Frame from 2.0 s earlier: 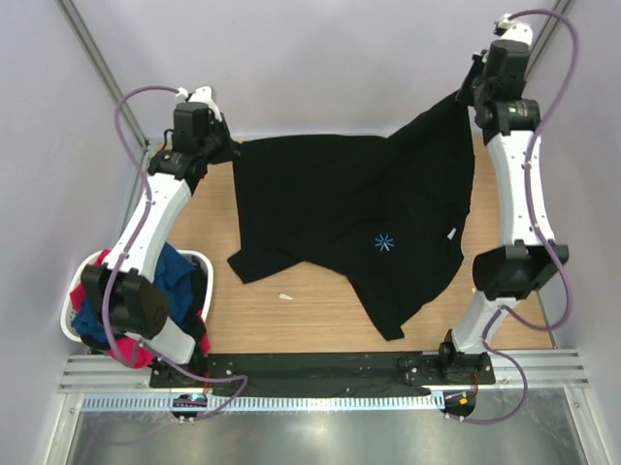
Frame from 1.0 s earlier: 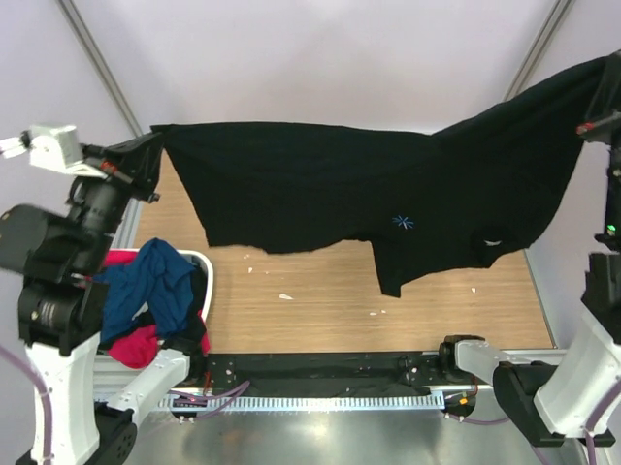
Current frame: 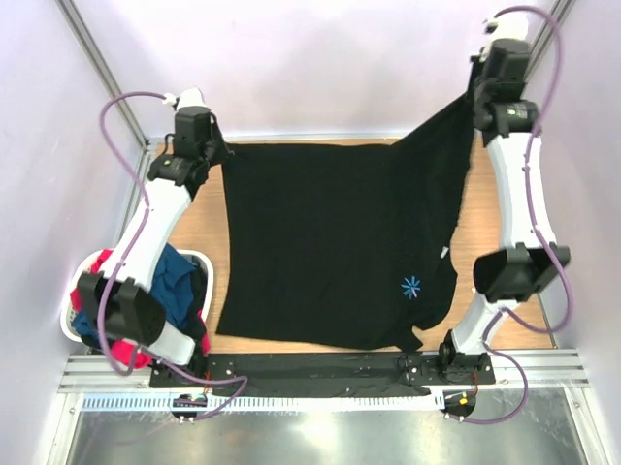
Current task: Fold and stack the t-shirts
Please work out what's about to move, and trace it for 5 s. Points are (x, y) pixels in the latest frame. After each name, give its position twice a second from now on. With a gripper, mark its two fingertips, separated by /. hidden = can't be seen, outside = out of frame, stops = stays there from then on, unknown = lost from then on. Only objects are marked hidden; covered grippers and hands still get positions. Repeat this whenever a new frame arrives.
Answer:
black t-shirt with blue star: (340, 238) (343, 222) (343, 224) (343, 226) (343, 225) (342, 227) (340, 223) (338, 218) (338, 221) (337, 223) (337, 234)
robot's left gripper: (222, 146)/(222, 146) (233, 140)/(233, 140) (229, 147)/(229, 147) (229, 155)/(229, 155) (230, 149)/(231, 149) (232, 161)/(232, 161) (232, 140)/(232, 140) (231, 130)/(231, 130) (234, 152)/(234, 152) (226, 142)/(226, 142) (228, 172)/(228, 172)
robot's right gripper: (483, 81)/(483, 81) (434, 110)/(434, 110) (421, 110)/(421, 110) (419, 118)/(419, 118) (414, 109)/(414, 109) (418, 117)/(418, 117) (427, 123)/(427, 123) (418, 114)/(418, 114) (421, 122)/(421, 122) (429, 134)/(429, 134) (426, 168)/(426, 168)

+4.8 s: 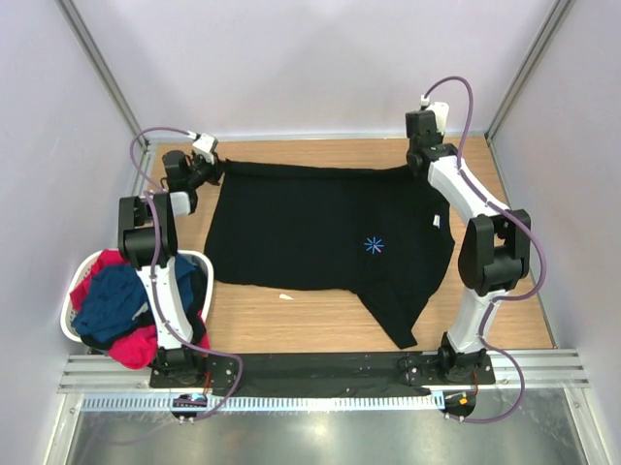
robot's left gripper: (227, 163)/(227, 163) (225, 173)/(225, 173) (222, 173)/(222, 173) (220, 176)/(220, 176) (221, 185)/(221, 185) (221, 192)/(221, 192) (219, 192)/(219, 192) (219, 193)/(219, 193) (217, 193)/(219, 195) (204, 167)/(222, 185) (208, 151)/(233, 162)
robot's right gripper: (428, 157)/(428, 157) (422, 183)/(422, 183) (425, 184)/(425, 184) (426, 183)/(426, 183) (419, 209)/(419, 209) (421, 207)/(421, 207) (417, 212)/(417, 212) (409, 218)/(409, 218) (411, 243)/(411, 243) (397, 240)/(420, 245) (424, 201)/(448, 217)

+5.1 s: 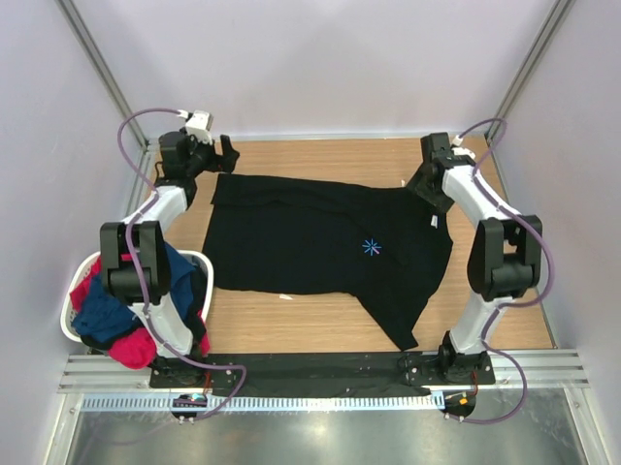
black t-shirt with blue star: (337, 243) (337, 243) (337, 242) (361, 232) stops
robot's left gripper: (212, 147)/(238, 153) (241, 156)/(263, 154) (240, 182)/(261, 173) (245, 187)/(263, 178) (241, 196)/(259, 187) (240, 202)/(258, 193) (238, 203)/(258, 192) stops
robot's right gripper: (417, 194)/(439, 208) (431, 196)/(443, 206) (427, 195)/(438, 203) (442, 174)/(452, 181) (429, 151)/(449, 160) (387, 190)/(403, 192) (392, 201)/(406, 203) (394, 199)/(407, 201) (395, 195)/(407, 196) (400, 197)/(403, 197) (402, 200)/(402, 200)

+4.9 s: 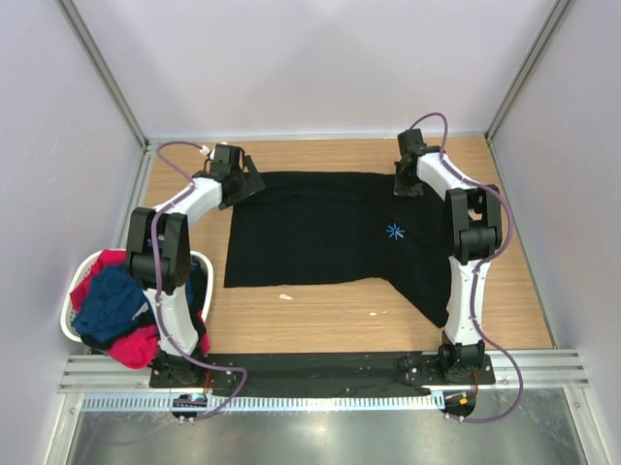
black t-shirt with blue star: (361, 232) (361, 232) (361, 232) (361, 232) (361, 232) (361, 232) (361, 232) (369, 231) (384, 231) stops
robot's left gripper: (234, 202)/(260, 189) (233, 205)/(260, 192) (229, 208)/(256, 196) (228, 215)/(256, 203) (217, 213)/(246, 198) (209, 240)/(243, 227) (241, 235)/(272, 224) (242, 231)/(272, 219) (245, 238)/(274, 221) (239, 267)/(263, 243) (241, 277)/(257, 259)
robot's right gripper: (402, 200)/(402, 200) (393, 201)/(393, 201) (372, 224)/(372, 224) (355, 225)/(380, 229) (414, 224)/(442, 241) (416, 249)/(444, 268) (410, 201)/(433, 218) (422, 190)/(443, 207) (439, 189)/(463, 205) (441, 199)/(467, 220) (439, 230)/(463, 252)

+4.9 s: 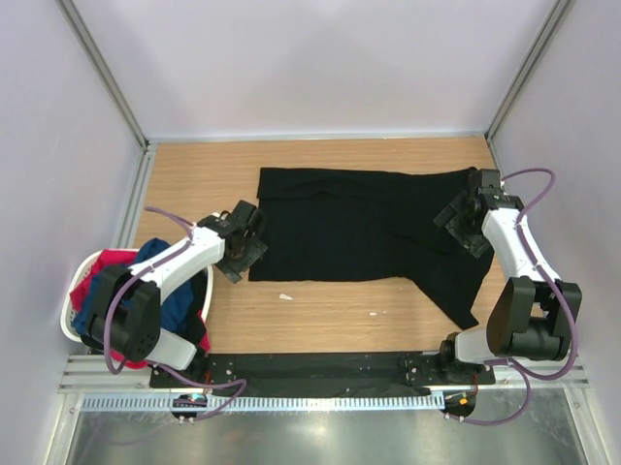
black t-shirt with blue star: (384, 231) (384, 231) (384, 231) (384, 231) (384, 231) (384, 231) (384, 230) (386, 221) (383, 214) (380, 210) (379, 209)
robot's left gripper: (241, 276)/(258, 258) (243, 282)/(254, 270) (250, 277)/(251, 275) (252, 275)/(252, 275) (251, 275)/(251, 275) (250, 275)/(250, 275) (249, 274)/(249, 274) (249, 249)/(249, 249) (252, 233)/(252, 233) (255, 220)/(255, 220) (256, 215)/(256, 215)
robot's right gripper: (439, 230)/(463, 252) (440, 231)/(462, 252) (440, 232)/(463, 253) (430, 257)/(452, 277) (433, 261)/(447, 273) (438, 263)/(445, 270) (443, 265)/(443, 265) (452, 234)/(452, 234) (443, 201)/(444, 201) (434, 195)/(434, 196) (430, 194)/(430, 194)

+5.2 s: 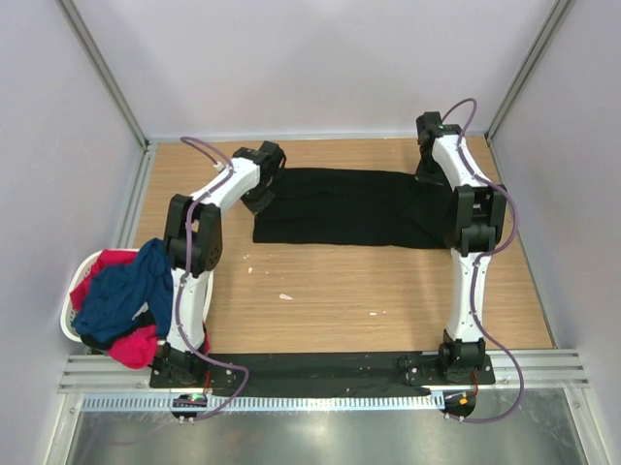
robot's left gripper: (256, 215)/(256, 215) (256, 214)/(257, 214) (257, 217)/(257, 217) (256, 216)/(256, 216) (256, 217)/(256, 217) (256, 217)/(256, 217) (256, 217)/(256, 217) (256, 217)/(256, 217) (255, 214)/(255, 214) (256, 206)/(256, 206) (241, 209)/(264, 192)
robot's right gripper: (429, 190)/(429, 190) (420, 185)/(433, 188) (466, 207)/(482, 217) (466, 217)/(477, 226) (464, 229)/(472, 235) (466, 227)/(466, 227) (471, 217)/(471, 217) (471, 163)/(471, 163) (459, 167)/(459, 167) (454, 179)/(454, 179) (446, 164)/(471, 177)

